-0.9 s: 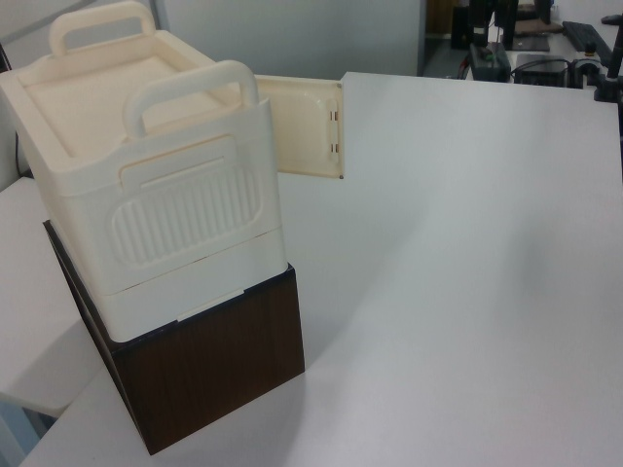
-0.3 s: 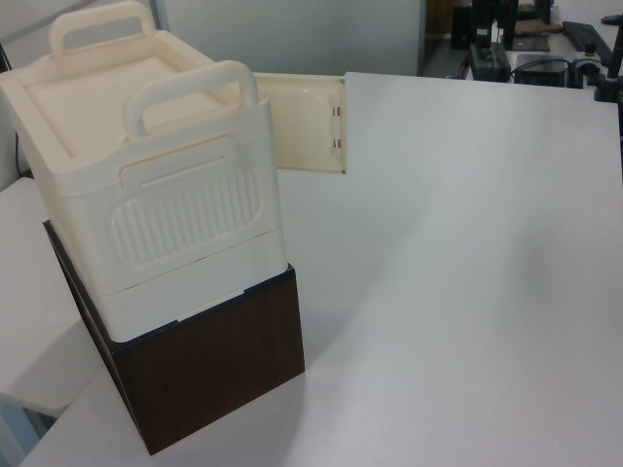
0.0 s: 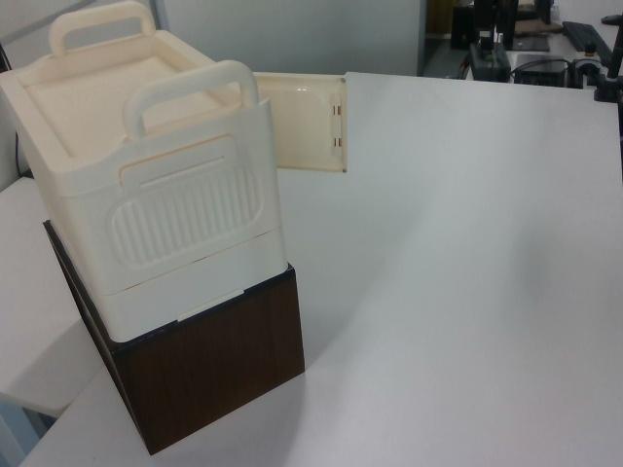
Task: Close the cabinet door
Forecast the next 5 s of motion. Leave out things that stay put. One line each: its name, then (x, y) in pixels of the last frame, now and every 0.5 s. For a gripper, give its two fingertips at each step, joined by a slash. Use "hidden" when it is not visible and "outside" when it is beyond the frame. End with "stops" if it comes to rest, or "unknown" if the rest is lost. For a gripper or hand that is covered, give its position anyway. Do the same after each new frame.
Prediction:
cream plastic cabinet door: (270, 119) (270, 118) (270, 117) (271, 117) (247, 135) (230, 143) (228, 143) hidden hidden hidden hidden
gripper: (504, 34)/(488, 51) (463, 60)/(462, 60) (381, 88)/(380, 88) (329, 104)/(328, 103) (309, 128)/(304, 125) (283, 170)/(276, 168) (280, 172)/(271, 168) (341, 172)/(328, 175) (431, 99)/(415, 116) (487, 22)/(466, 33) (497, 23)/(474, 35)

